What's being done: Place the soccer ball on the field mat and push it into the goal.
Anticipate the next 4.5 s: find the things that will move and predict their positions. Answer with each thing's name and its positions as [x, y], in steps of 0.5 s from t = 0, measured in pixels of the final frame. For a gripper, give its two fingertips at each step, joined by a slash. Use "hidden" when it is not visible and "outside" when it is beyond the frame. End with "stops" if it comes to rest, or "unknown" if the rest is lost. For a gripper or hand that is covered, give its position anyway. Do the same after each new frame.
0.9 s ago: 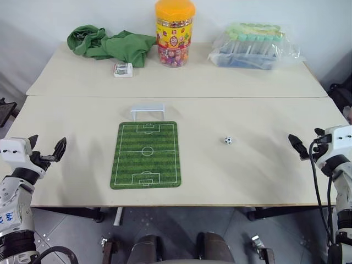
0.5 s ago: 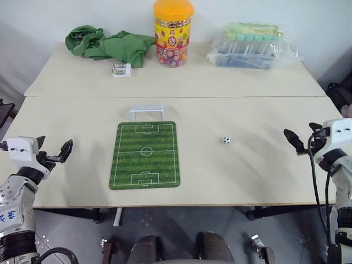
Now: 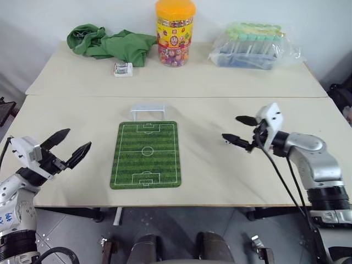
small black and white soccer ball: [228, 140] [228, 140] [216, 144] [159, 162] [136, 179] [137, 178] [138, 176] [138, 176] [138, 176] [136, 146]
left gripper: [70, 129]/[91, 142] [75, 160]/[87, 183] [72, 156]/[85, 179] [78, 161]/[87, 184] [83, 165]/[92, 190] [81, 167]/[91, 192] [81, 165]/[91, 189] [77, 169]/[87, 193] [64, 182]/[73, 207] [65, 172]/[74, 197]
right gripper: [222, 134]/[235, 118] [215, 146]/[223, 131] [208, 146]/[210, 140] [151, 168]/[151, 158] [130, 186]/[129, 177] [130, 185]/[129, 175] [129, 191]/[126, 171] [132, 197]/[131, 190] [132, 192]/[131, 190] [140, 138]/[140, 136]

